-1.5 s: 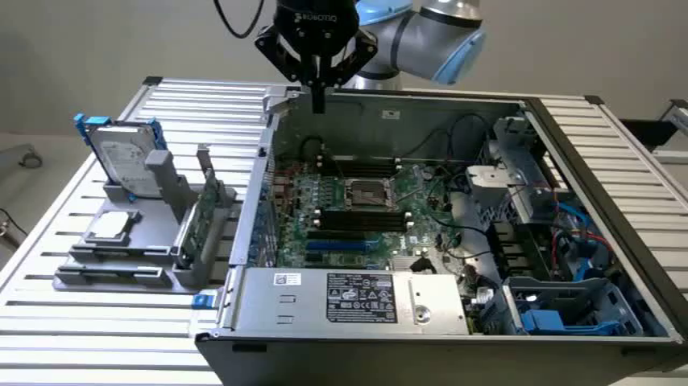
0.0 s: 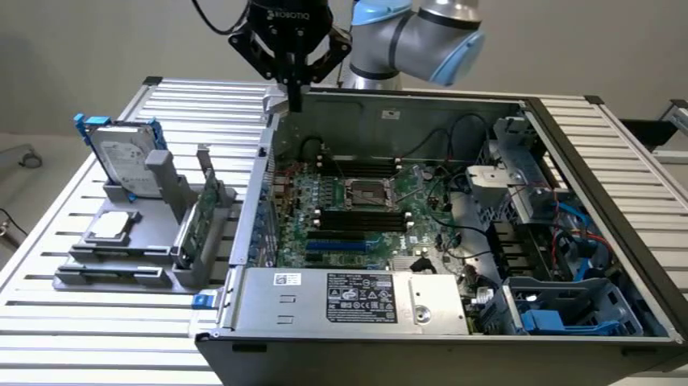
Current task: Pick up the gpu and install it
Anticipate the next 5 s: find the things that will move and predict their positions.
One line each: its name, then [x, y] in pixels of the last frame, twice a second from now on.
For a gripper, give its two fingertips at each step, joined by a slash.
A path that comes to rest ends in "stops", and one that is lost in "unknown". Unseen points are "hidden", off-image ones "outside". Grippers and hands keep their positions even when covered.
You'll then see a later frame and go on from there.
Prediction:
gripper: [298, 108]/[297, 108] [278, 107]/[277, 107] [258, 108]/[257, 108] [239, 108]/[238, 108] [220, 109]/[220, 109] [202, 112]/[201, 112] [185, 115]/[184, 115] [173, 118]/[172, 118] stops

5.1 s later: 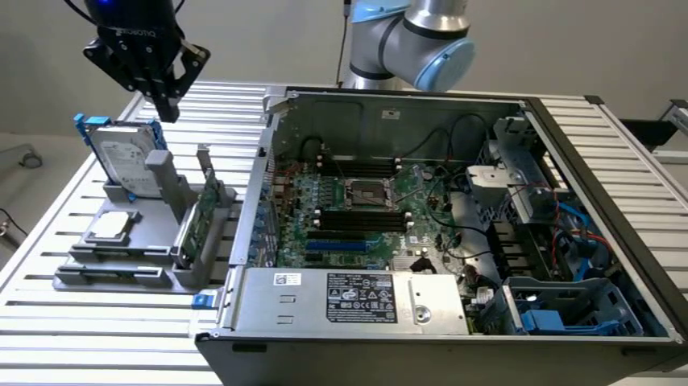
gripper: [171, 119]/[171, 119] [180, 120]/[162, 119] [184, 122]/[158, 119] [183, 131]/[157, 128] [181, 141]/[155, 139] [177, 155]/[151, 152] [175, 167]/[149, 164] [177, 171]/[150, 170] [178, 175]/[151, 174] [178, 178]/[151, 178] [180, 181]/[153, 182]

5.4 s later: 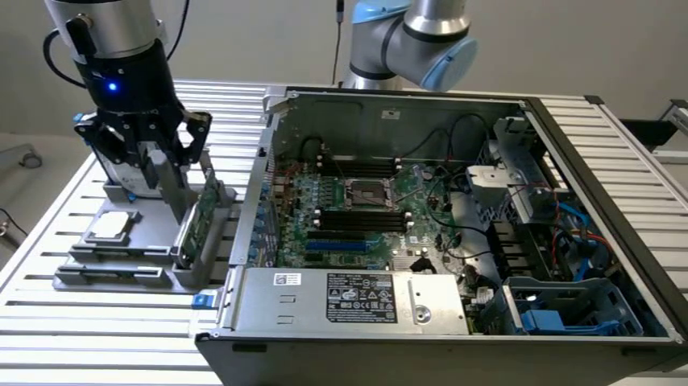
gripper: [183, 184]/[156, 185] [185, 190]/[159, 190] [188, 195]/[162, 196] [190, 201]/[164, 201] [193, 205]/[168, 205] [197, 210]/[173, 210] [201, 214]/[177, 214] [202, 219]/[179, 218] stops

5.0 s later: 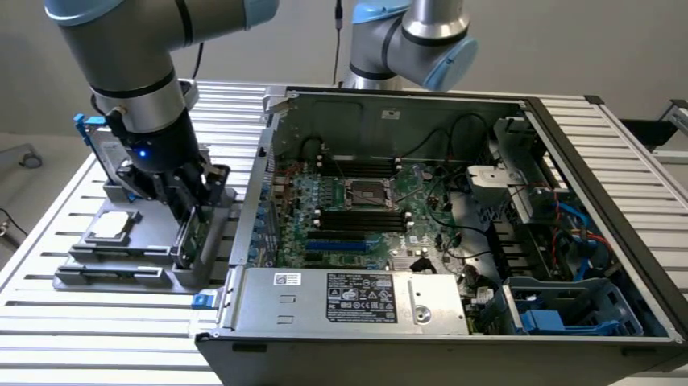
green graphics card: [198, 220] [198, 220] [197, 220] [197, 220] [197, 220] [195, 216] [192, 209] [189, 203] [186, 196] [188, 187] [189, 177]
gripper: [204, 218]/[182, 216] [205, 218]/[183, 216] [205, 217]/[183, 215] [202, 217]/[187, 216] [200, 217]/[188, 216] [200, 217]/[189, 216] [199, 213]/[187, 212] [195, 203]/[182, 202] [190, 192]/[178, 190] [186, 180]/[173, 178] [185, 167]/[172, 165]

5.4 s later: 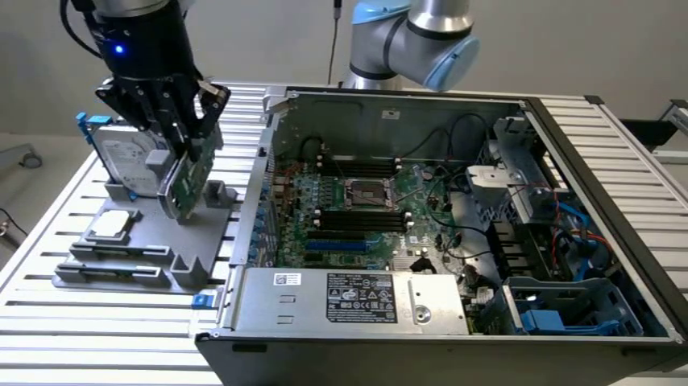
green graphics card: [190, 169] [205, 157] [220, 146] [236, 138] [255, 134] [275, 136] [295, 142] [316, 147] [336, 152] [356, 158] [366, 162]
gripper: [195, 157]/[181, 156] [210, 144]/[196, 143] [226, 129]/[211, 128] [244, 117]/[229, 116] [265, 115]/[249, 113] [285, 117]/[270, 116] [306, 122]/[291, 121] [326, 128]/[311, 127] [345, 134]/[331, 133] [364, 141]/[350, 139] [382, 146]/[368, 144]

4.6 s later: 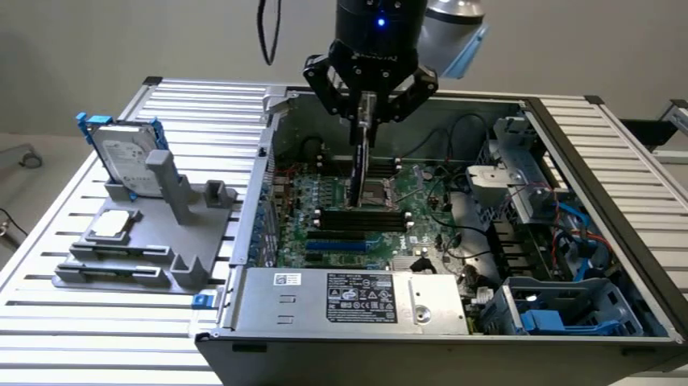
green graphics card: [360, 159] [367, 162] [374, 166] [381, 169] stops
gripper: [368, 142]/[354, 140] [384, 147]/[370, 145] [388, 153]/[375, 151] stops

